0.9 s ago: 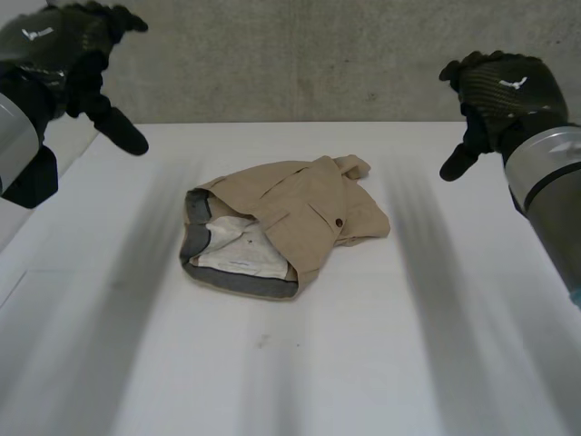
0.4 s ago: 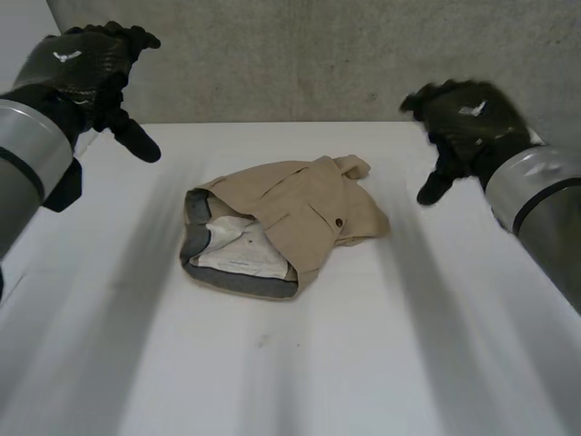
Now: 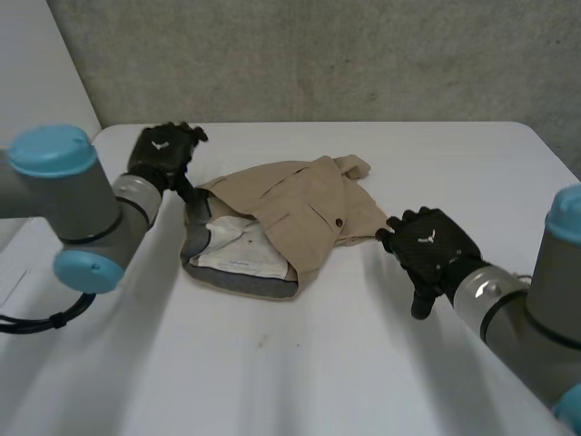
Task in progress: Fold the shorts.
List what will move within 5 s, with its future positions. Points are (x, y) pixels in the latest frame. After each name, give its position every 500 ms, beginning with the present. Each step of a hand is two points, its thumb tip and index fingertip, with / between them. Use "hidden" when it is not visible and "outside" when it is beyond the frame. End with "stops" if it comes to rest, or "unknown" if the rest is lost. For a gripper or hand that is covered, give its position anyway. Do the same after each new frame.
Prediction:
khaki shorts: (281, 223) (290, 222) (318, 223) (306, 233) (306, 233) (306, 233) (307, 229) (309, 226) (416, 214) (427, 216) (402, 236)
left hand: (192, 200)/(205, 138) (261, 192)/(271, 149) (427, 298)/(465, 219) (248, 186)/(262, 97) (228, 236)/(251, 173) (231, 263)/(251, 216) (214, 263)/(231, 206) (197, 264)/(211, 195) (197, 268)/(212, 199) (197, 271)/(212, 203) (226, 257)/(234, 207)
right hand: (419, 314)/(379, 235) (467, 284)/(440, 203) (519, 252)/(510, 167) (421, 311)/(394, 224) (351, 314)/(329, 239) (381, 261)/(360, 213) (382, 261)/(364, 213) (383, 261)/(369, 214) (502, 185)/(475, 127) (438, 293)/(443, 223) (429, 282)/(394, 200)

